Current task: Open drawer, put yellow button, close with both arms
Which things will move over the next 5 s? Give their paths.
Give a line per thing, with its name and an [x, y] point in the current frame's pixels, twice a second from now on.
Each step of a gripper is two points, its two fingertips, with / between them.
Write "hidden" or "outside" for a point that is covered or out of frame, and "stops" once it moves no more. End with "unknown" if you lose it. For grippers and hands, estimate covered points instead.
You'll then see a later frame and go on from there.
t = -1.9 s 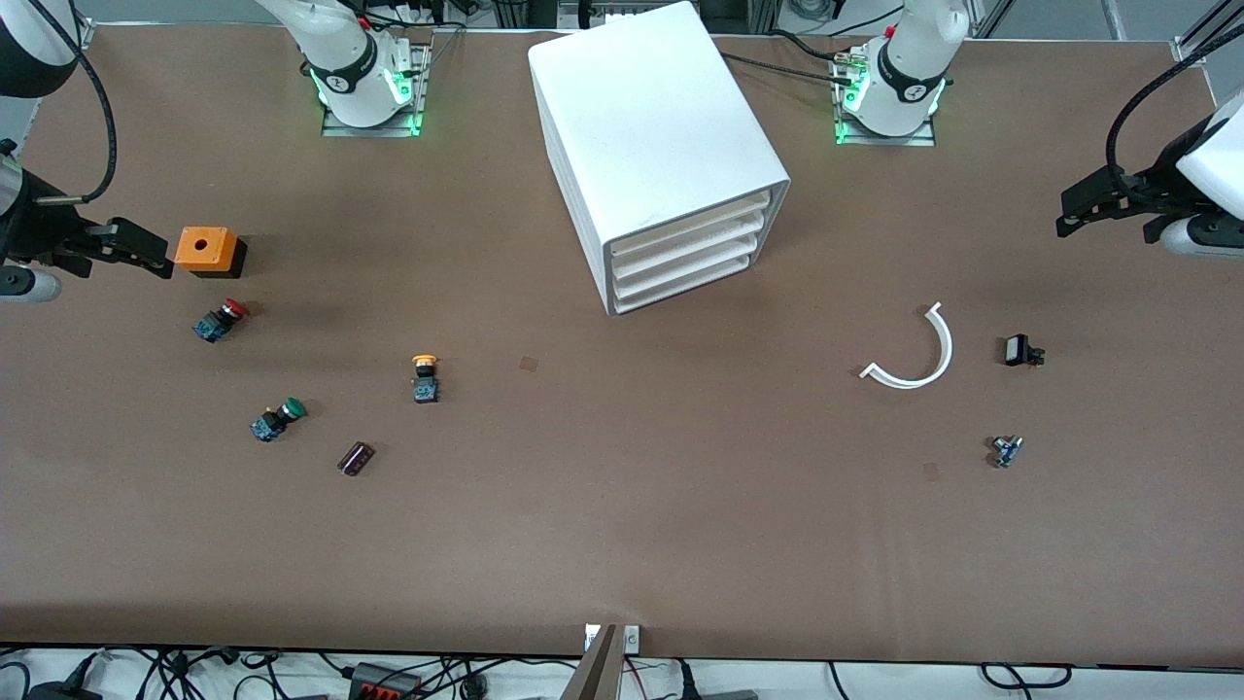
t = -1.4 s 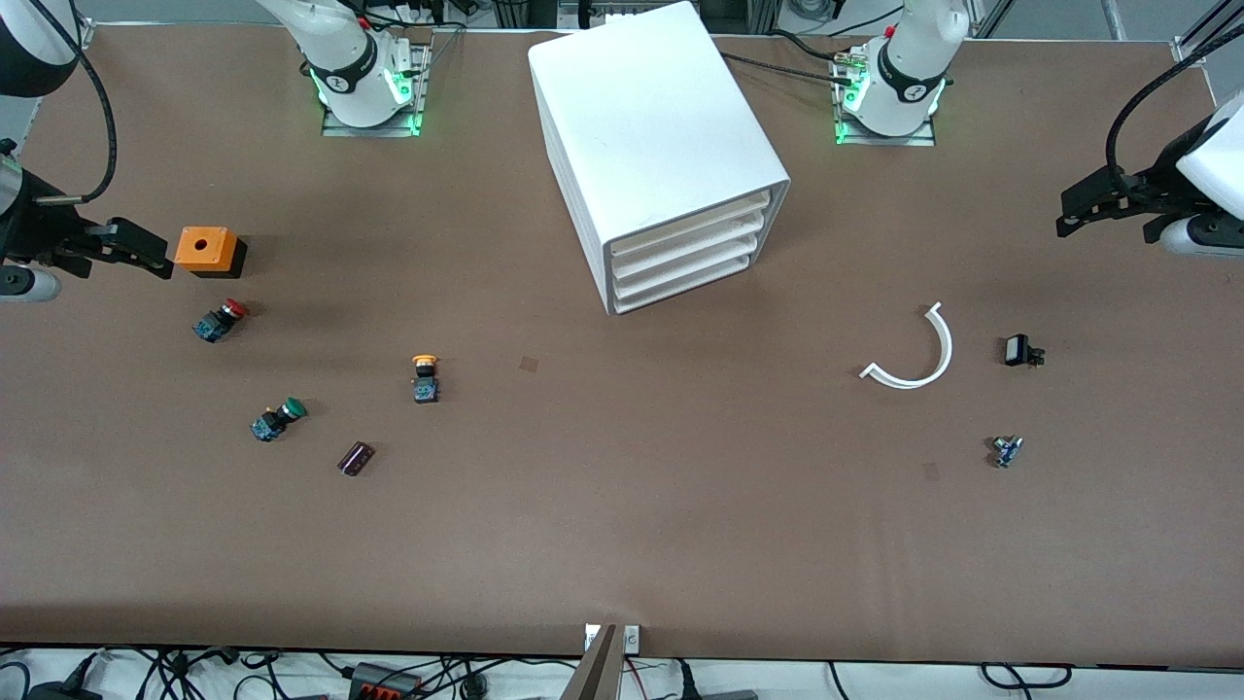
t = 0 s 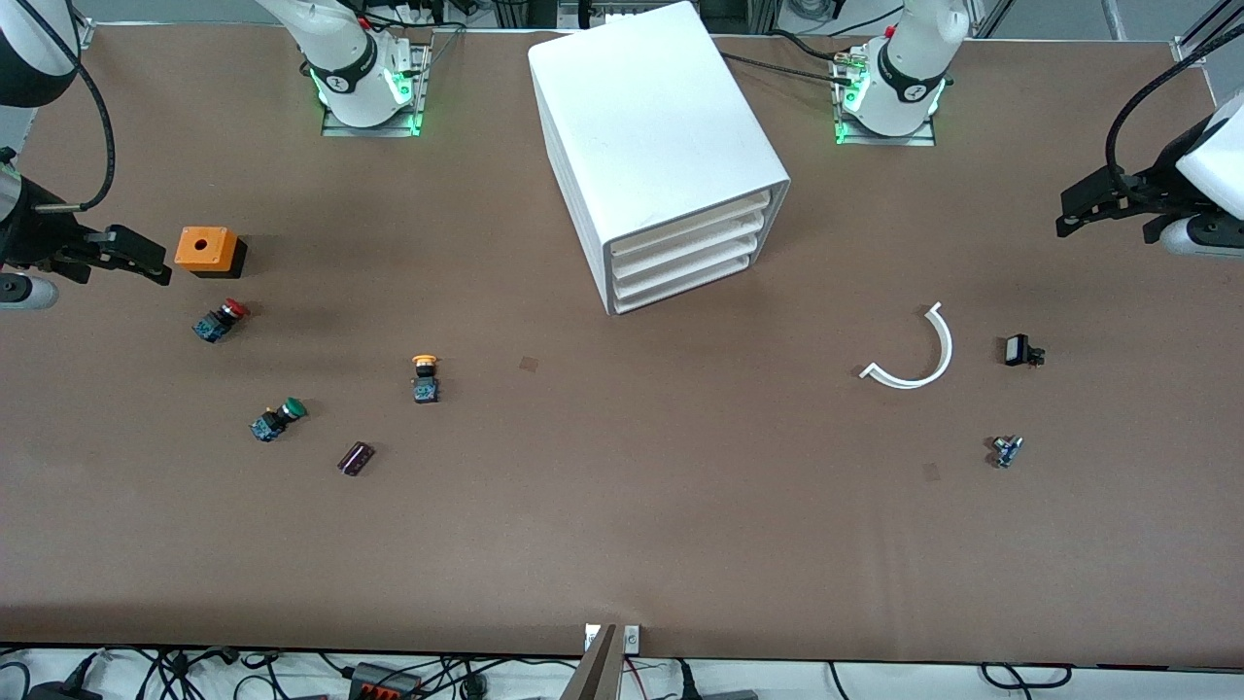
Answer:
white drawer: [686, 214] [686, 214] [686, 214] [686, 214] [686, 214] [686, 214] [686, 214] [686, 214] [686, 214] [697, 238] [703, 247]
robot's left gripper: [1061, 230]/[1142, 236] [1060, 230]/[1141, 236] [985, 227]/[1054, 242] [877, 259]/[931, 279] [800, 269]/[823, 302] [752, 249]/[759, 276] [717, 208]/[720, 233] [712, 202]/[711, 219] [708, 208]/[708, 212] [725, 247]/[725, 251] [732, 276]/[732, 283]
robot's right gripper: [90, 277]/[165, 278] [103, 278]/[178, 278] [130, 297]/[204, 295] [242, 341]/[304, 334] [338, 367]/[397, 361] [377, 369]/[432, 365] [385, 374]/[437, 370] [392, 379]/[443, 375] [397, 379]/[443, 376] [405, 381]/[440, 378] [408, 402]/[431, 399]

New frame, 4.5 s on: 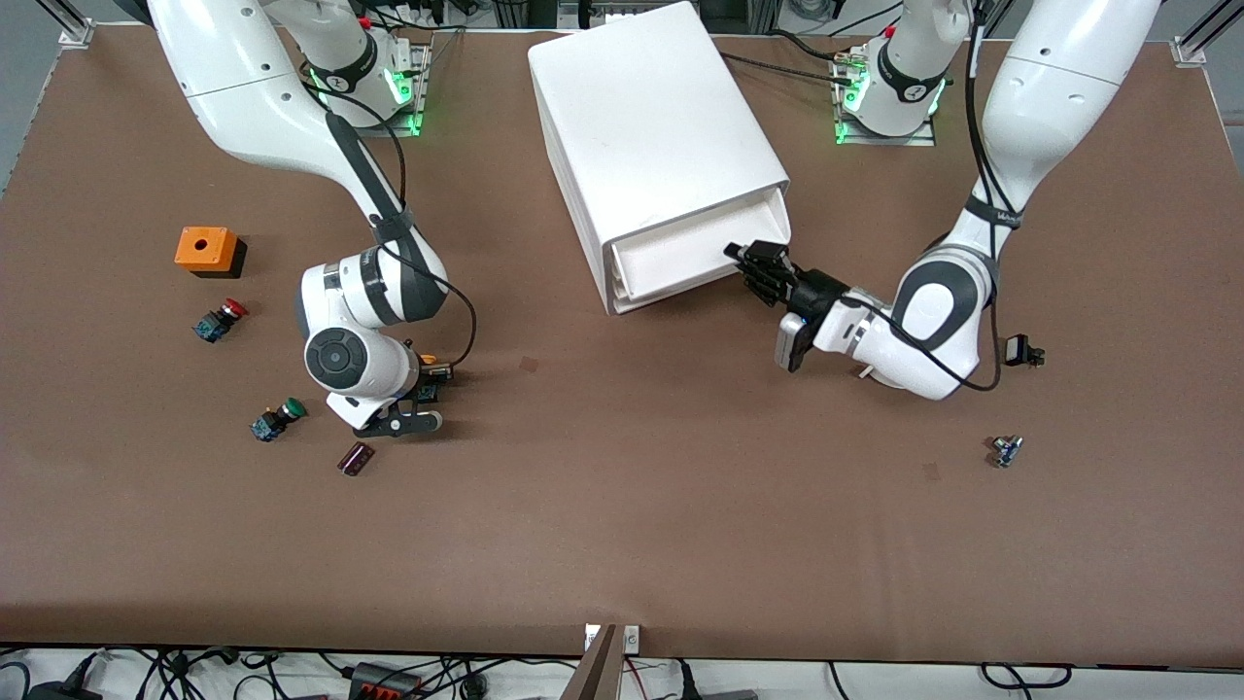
yellow push button: [428, 381] [436, 387] [444, 394] [538, 348] [647, 293] [672, 285] [696, 279] stops
robot's left gripper: [725, 249]/[725, 253] [732, 277]/[732, 285] [759, 297]/[769, 322] [870, 293]/[914, 317] [984, 292]/[1055, 311] [989, 292]/[1062, 311] [1008, 295]/[1082, 311] [1009, 296]/[1083, 312] [1023, 303]/[1097, 316] [1023, 303]/[1097, 316] [1022, 316]/[1096, 327]
robot's right gripper: [406, 381]/[439, 378] [407, 403]/[431, 401] [424, 417]/[452, 411] [545, 347]/[574, 337] [630, 300]/[658, 291] [669, 280]/[695, 271] [682, 287]/[707, 277] [686, 281]/[711, 272] [678, 277]/[706, 267] [669, 278]/[733, 259] [534, 347]/[604, 345]

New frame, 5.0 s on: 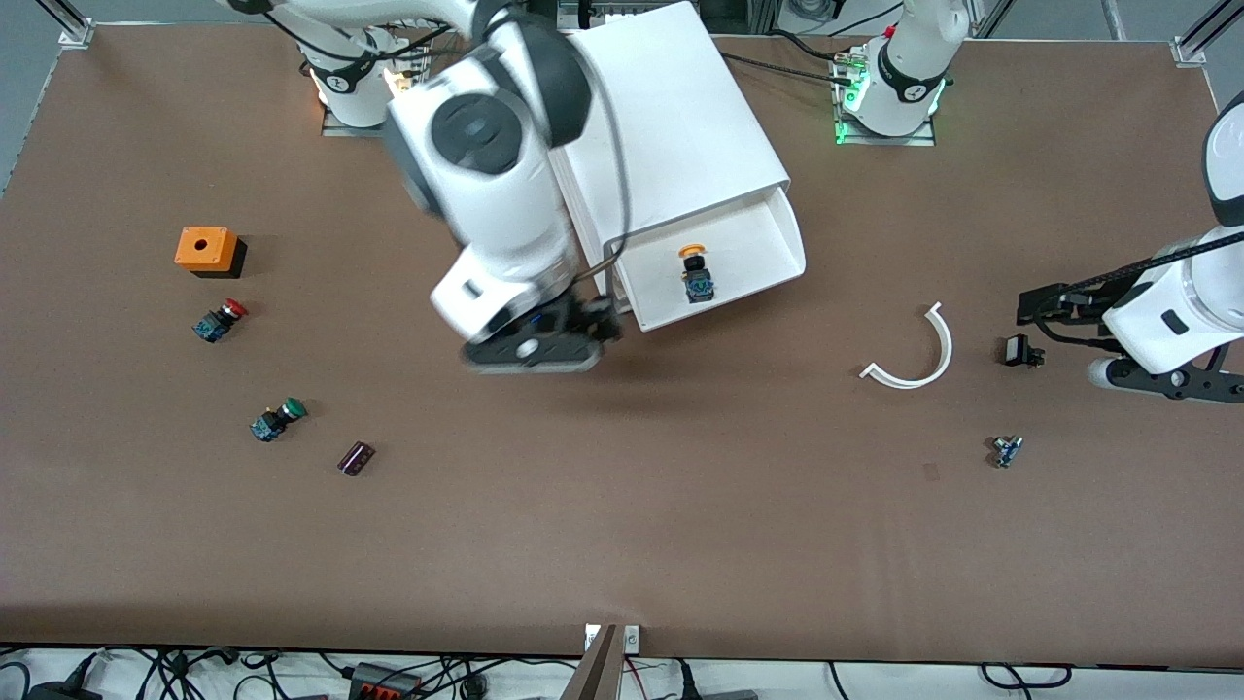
yellow push button: [696, 274] [696, 274] [696, 274] [696, 274] [688, 256] [678, 235] [668, 214] stops
white drawer: [709, 257] [709, 257] [709, 257] [709, 257] [703, 245] [695, 231] [687, 216] stops
robot's left gripper: [1020, 318]/[1095, 328] [866, 369]/[931, 368] [756, 367]/[814, 361] [739, 357]/[795, 352] [707, 317]/[761, 312] [679, 269]/[733, 266] [668, 256]/[721, 252] [670, 260]/[724, 255] [817, 342]/[883, 339] [976, 308]/[1056, 313] [1052, 275]/[1137, 286]
robot's right gripper: [525, 352]/[596, 350] [313, 407]/[382, 419] [179, 393]/[246, 417] [100, 341]/[169, 366] [40, 319]/[117, 333] [50, 294]/[126, 304] [67, 279]/[140, 287] [73, 268]/[146, 274] stops

